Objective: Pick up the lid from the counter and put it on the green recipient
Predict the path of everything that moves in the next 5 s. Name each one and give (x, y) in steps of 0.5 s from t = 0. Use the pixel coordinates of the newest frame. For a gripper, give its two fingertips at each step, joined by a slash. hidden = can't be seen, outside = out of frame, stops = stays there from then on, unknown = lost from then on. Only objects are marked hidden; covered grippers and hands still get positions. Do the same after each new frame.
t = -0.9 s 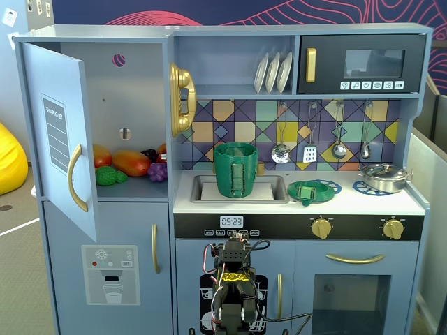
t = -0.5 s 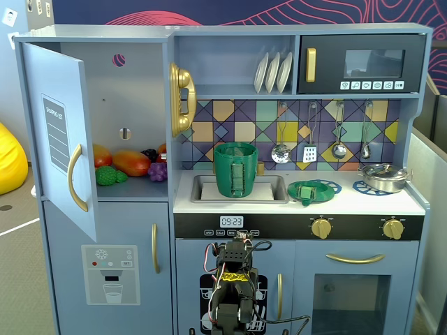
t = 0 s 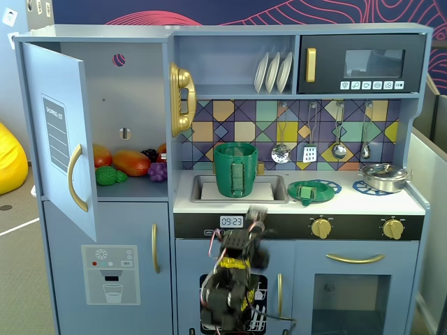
green lid: (311, 192) (311, 192) (311, 192) (311, 192) (311, 192) (309, 174) (279, 138) (242, 131) (238, 137) (235, 143) (235, 148)
black robot gripper: (256, 236)/(262, 237) (280, 206)/(295, 209) (292, 194)/(310, 196) (296, 192)/(312, 195) (301, 191)/(313, 193) (300, 173)/(312, 175) (272, 138)/(284, 140) (237, 131)/(250, 132) (235, 136)/(247, 136) (233, 141)/(245, 141) (232, 146)/(246, 146)

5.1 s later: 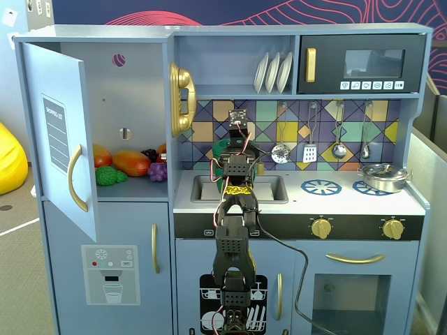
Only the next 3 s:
black robot gripper: (232, 147)/(247, 147) (226, 139)/(247, 140) (231, 175)/(247, 176) (236, 211)/(247, 211) (238, 231)/(245, 231) (239, 244)/(243, 244) (239, 244)/(243, 244)

